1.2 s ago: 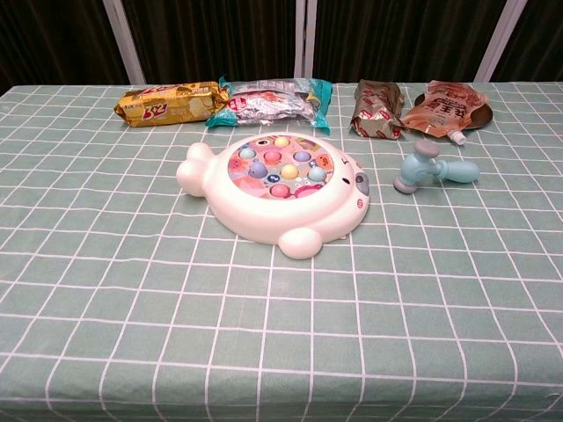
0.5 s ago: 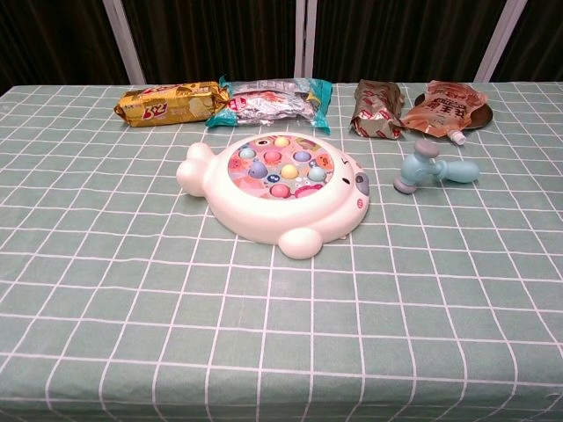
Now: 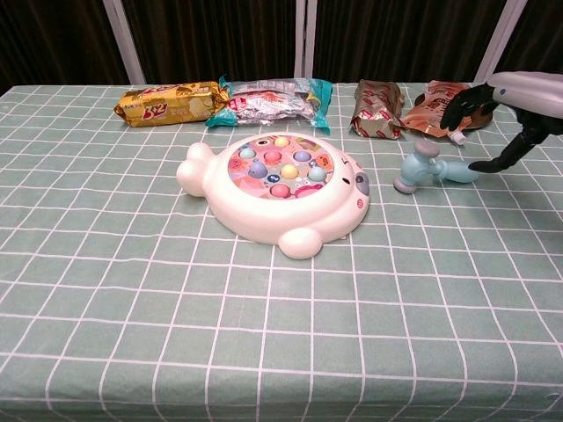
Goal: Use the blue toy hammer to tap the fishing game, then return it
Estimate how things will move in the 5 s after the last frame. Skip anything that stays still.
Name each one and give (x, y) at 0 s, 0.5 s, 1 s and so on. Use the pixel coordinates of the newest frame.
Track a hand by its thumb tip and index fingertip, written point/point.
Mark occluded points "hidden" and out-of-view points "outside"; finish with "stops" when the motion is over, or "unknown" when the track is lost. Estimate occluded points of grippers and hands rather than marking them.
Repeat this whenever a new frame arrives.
blue toy hammer: (434, 168) (434, 168) (433, 167) (432, 164) (431, 140) (395, 122) (351, 128) (326, 136) (307, 129) (287, 129) (284, 118)
five-fingered robot hand: (470, 166)/(442, 127) (439, 175)/(427, 148) (430, 178)/(423, 150) (428, 171)/(423, 149) (428, 147)/(424, 125) (393, 131)/(384, 108) (350, 137)/(335, 113) (327, 143)/(311, 118) (310, 136)/(293, 111) (291, 135)/(274, 110) (287, 124)/(270, 100)

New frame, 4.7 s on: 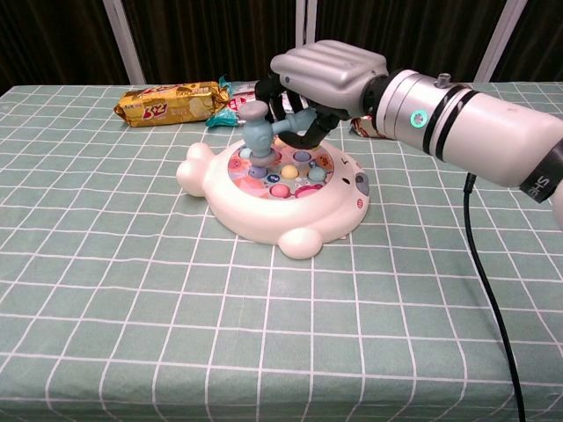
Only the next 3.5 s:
blue toy hammer: (276, 129) (289, 110) (318, 127) (345, 94) (416, 131) (434, 157) (440, 165) (442, 166)
five-fingered robot hand: (280, 134)/(263, 111) (292, 117)/(275, 92) (321, 134)/(307, 111) (345, 103)/(334, 78) (414, 138)/(406, 116) (432, 166)/(423, 143) (436, 174)/(413, 147) (516, 142)/(492, 105)

